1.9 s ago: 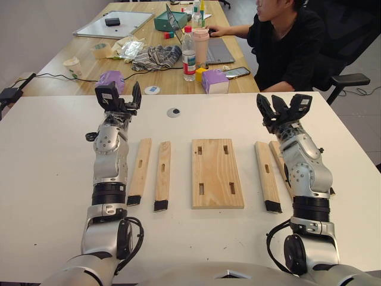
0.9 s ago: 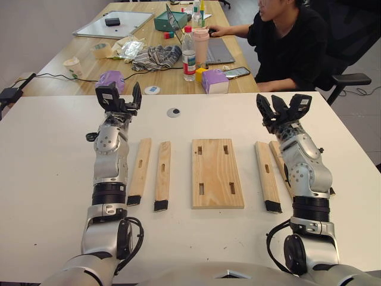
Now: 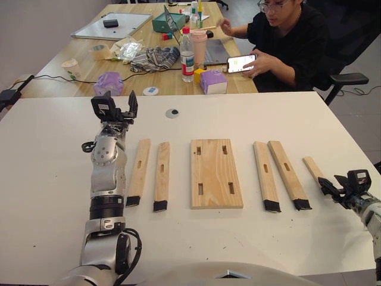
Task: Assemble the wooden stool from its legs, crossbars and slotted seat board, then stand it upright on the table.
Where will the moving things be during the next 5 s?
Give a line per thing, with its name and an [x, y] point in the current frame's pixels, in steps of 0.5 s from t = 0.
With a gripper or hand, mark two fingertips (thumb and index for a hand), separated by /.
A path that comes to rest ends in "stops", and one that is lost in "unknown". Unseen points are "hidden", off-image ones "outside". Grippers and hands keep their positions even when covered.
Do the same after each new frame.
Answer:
short wooden crossbar with black tip: [318, 176] [314, 175] [304, 90] [262, 105] [220, 119] [195, 129] [174, 138] [154, 147] [146, 152] stops
smartphone: [242, 63] [229, 43] stops
left gripper: [109, 91]/[133, 90] [111, 92]/[134, 91] [147, 89]/[166, 89] [175, 94]/[189, 93] [204, 99]/[212, 98] [193, 110]/[200, 109] [171, 122]/[178, 121] [150, 134]/[157, 133] [141, 140]/[147, 139] stops
right gripper: [318, 177]/[334, 175] [313, 185]/[326, 184] [299, 104]/[313, 104] [261, 121]/[274, 119] [223, 138]/[235, 134] [229, 139]/[239, 135] [246, 137]/[253, 133] [263, 134]/[268, 131] [266, 135]/[270, 133] [264, 138]/[268, 135] [262, 139]/[266, 136]
hand on the left: [221, 26]/[217, 23] [231, 41]/[227, 43] [233, 39]/[229, 42] [232, 39]/[228, 42] stops
hand on the right: [251, 52]/[243, 66] [237, 40]/[228, 47] [236, 42]/[227, 46] stops

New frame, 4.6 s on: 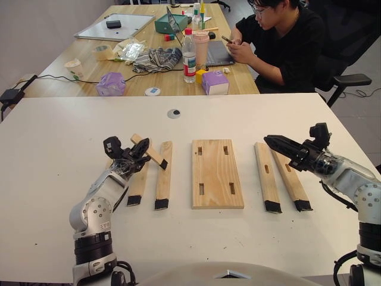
short wooden crossbar with black tip: [149, 151] [146, 152] [145, 152] [145, 153] [147, 152] [162, 149] [172, 147] [169, 145] [166, 139] [178, 74] [193, 60]
wooden leg with black tip: [164, 175] [161, 175] [156, 173] [151, 172] [150, 170] [165, 168] [173, 166] [172, 165] [169, 159] [206, 95] [235, 79]
left gripper: [143, 139]/[149, 138] [140, 140]/[146, 139] [140, 141]/[147, 140] [140, 143]/[148, 141] [143, 145]/[152, 143] [159, 150]/[170, 150] [164, 161]/[177, 165] [158, 176]/[173, 182] [157, 170]/[166, 173] [182, 124]/[194, 128] [198, 120]/[210, 125]
right gripper: [264, 138]/[268, 135] [261, 139]/[266, 136] [261, 140]/[265, 137] [260, 141]/[264, 138] [259, 141]/[263, 138] [256, 141]/[260, 137] [256, 142]/[260, 139] [258, 144]/[262, 141] [256, 141]/[260, 138] [233, 128]/[234, 121] [226, 115]/[228, 109]

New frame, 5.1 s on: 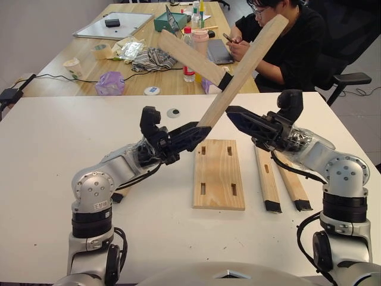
slotted wooden seat board: [218, 175] [218, 175] [218, 175] [218, 175] [218, 175] [218, 175] [218, 175] [218, 175] [218, 175] [213, 172] [211, 168]
short wooden crossbar with black tip: [195, 60] [197, 66] [199, 72] [197, 77] [226, 129] [223, 145] [228, 152] [234, 163] [228, 168] [219, 165] [214, 161]
wooden leg with black tip: [240, 79] [243, 84] [245, 90] [243, 94] [261, 134] [255, 150] [264, 156] [273, 165] [268, 167] [257, 163] [250, 159]
smartphone: [230, 39] [231, 39] [231, 39] [231, 39] [231, 41] [231, 41] [230, 43] [230, 45] [228, 46] [221, 46] [223, 46]
left gripper: [200, 122]/[212, 127] [202, 128]/[213, 133] [204, 133]/[215, 139] [204, 132]/[215, 142] [178, 163]/[185, 172] [182, 163]/[190, 170] [183, 165]/[191, 172] [183, 167]/[190, 174] [183, 166]/[190, 173] [183, 166]/[191, 172] [180, 163]/[188, 169]
right gripper: [226, 113]/[229, 107] [226, 106]/[232, 103] [226, 99]/[235, 99] [222, 103]/[234, 102] [244, 145]/[253, 135] [239, 161]/[248, 149] [245, 169]/[254, 157] [251, 181]/[260, 168] [248, 184]/[256, 169] [239, 180]/[247, 165] [240, 176]/[249, 163]
hand on the left: [232, 39]/[227, 44] [232, 39]/[227, 43] [232, 39]/[228, 42] [232, 39]/[227, 44] [232, 39]/[227, 45] [232, 40]/[227, 45] [232, 41]/[227, 46] [232, 44]/[227, 48] [230, 45]/[225, 50] [224, 45]/[218, 50] [225, 45]/[220, 49]
hand on the right: [236, 42]/[227, 44] [236, 42]/[228, 44] [236, 42]/[229, 43] [236, 42]/[227, 44] [236, 43]/[227, 46] [236, 43]/[227, 46] [236, 44]/[226, 47] [237, 47]/[226, 50] [234, 48]/[224, 51] [228, 48]/[217, 51] [229, 47]/[219, 50]

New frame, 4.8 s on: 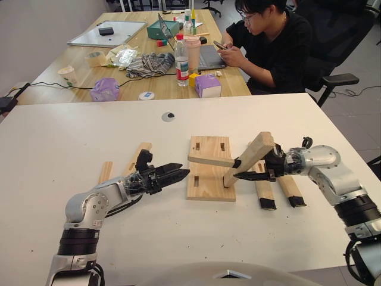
wooden leg with black tip: [283, 173] [284, 174] [286, 175] [297, 130] [270, 66] [230, 60] [204, 61] [179, 66] [174, 103] [169, 140] [169, 154]
smartphone: [221, 46] [225, 44] [228, 42] [230, 40] hidden [231, 39] stops
left gripper: [183, 164]/[190, 171] [177, 161]/[185, 167] [171, 157]/[180, 163] [164, 110]/[175, 116] [198, 61]/[212, 70] [225, 55]/[242, 59] [211, 50]/[225, 52] [189, 55]/[197, 60] [184, 94]/[190, 102] [179, 132]/[183, 143] [179, 148]/[181, 161]
right gripper: [233, 175]/[242, 161] [250, 178]/[261, 167] [266, 181]/[281, 172] [288, 142]/[305, 136] [267, 93]/[283, 77] [240, 101]/[253, 78] [243, 99]/[251, 77] [254, 82]/[256, 63] [265, 73]/[270, 57] [276, 64]/[283, 50] [276, 67]/[284, 53]
hand on the left: [224, 45]/[218, 50] [227, 43]/[222, 48] [229, 42]/[225, 45] [232, 40]/[227, 44] outside [233, 39]/[229, 43] stops
hand on the right: [228, 48]/[217, 51] [231, 46]/[221, 49] [234, 44]/[225, 47] [236, 43]/[227, 45] stops

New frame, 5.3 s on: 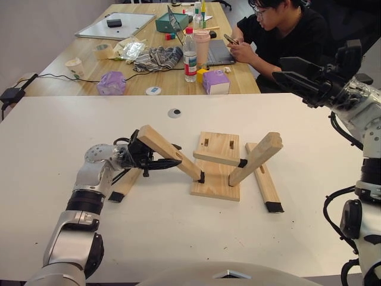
slotted wooden seat board: [217, 166] [211, 165] [214, 165] [214, 164] [214, 170] [213, 176] [212, 182] stops
short wooden crossbar with black tip: [219, 159] [212, 157] [214, 156] [214, 155] [217, 163] [221, 172] [225, 182] [226, 184] stops
wooden leg with black tip: [257, 159] [248, 157] [250, 157] [250, 157] [254, 160] [259, 165] [263, 169] [264, 170] stops
wooden leg with black tip: [171, 153] [168, 149] [176, 146] [182, 143] [186, 154] [189, 168] [193, 182] [193, 185] [193, 186] [192, 187] [190, 188]
left gripper: [182, 148]/[182, 161] [182, 145]/[180, 160] [189, 144]/[186, 158] [193, 142]/[191, 155] [193, 153]/[193, 167] [193, 169]/[194, 184] [192, 184]/[196, 202] [158, 137]/[161, 155] [207, 129]/[213, 163] [218, 101]/[228, 146] [196, 86]/[208, 121]
right gripper: [272, 74]/[280, 59] [267, 88]/[275, 74] [263, 97]/[272, 84] [262, 99]/[271, 86] [261, 102]/[271, 89] [261, 107]/[270, 94] [260, 111]/[269, 98] [287, 92]/[297, 76] [257, 128]/[266, 103] [256, 129]/[265, 105] [267, 152]/[271, 130]

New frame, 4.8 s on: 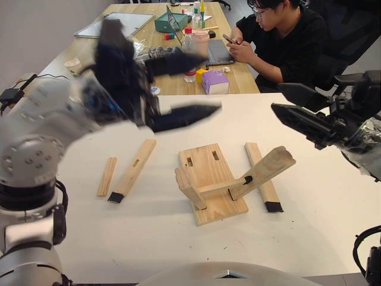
slotted wooden seat board: [211, 184] [211, 184] [204, 183] [196, 183] [189, 182] [188, 182] [195, 185] [205, 192] [204, 176] [205, 167] [207, 163]
short wooden crossbar with black tip: [224, 185] [224, 185] [224, 176] [224, 167] [224, 157] [223, 157] [219, 133] [210, 136] [210, 123] [210, 116] [212, 112]
wooden leg with black tip: [263, 172] [263, 172] [251, 159] [239, 146] [226, 133] [225, 133] [245, 136] [239, 130] [235, 119] [235, 111] [236, 108]
wooden leg with black tip: [190, 188] [190, 188] [204, 185] [218, 182] [232, 179] [231, 179] [196, 120] [182, 131] [184, 117] [186, 110] [188, 108]
left gripper: [208, 58]/[221, 106] [177, 127]/[189, 144] [170, 126]/[181, 144] [163, 125]/[174, 144] [155, 124]/[166, 144] [160, 133]/[169, 150] [168, 155]/[174, 173] [165, 156]/[174, 174] [170, 154]/[178, 172] [156, 157]/[165, 172] [129, 164]/[141, 173]
right gripper: [271, 105]/[278, 85] [261, 222]/[260, 196] [255, 210]/[259, 186] [249, 197]/[258, 176] [243, 184]/[257, 166] [223, 233]/[225, 211] [214, 174]/[230, 163] [232, 181]/[242, 166] [226, 178]/[237, 162] [233, 171]/[244, 156] [246, 163]/[260, 148]

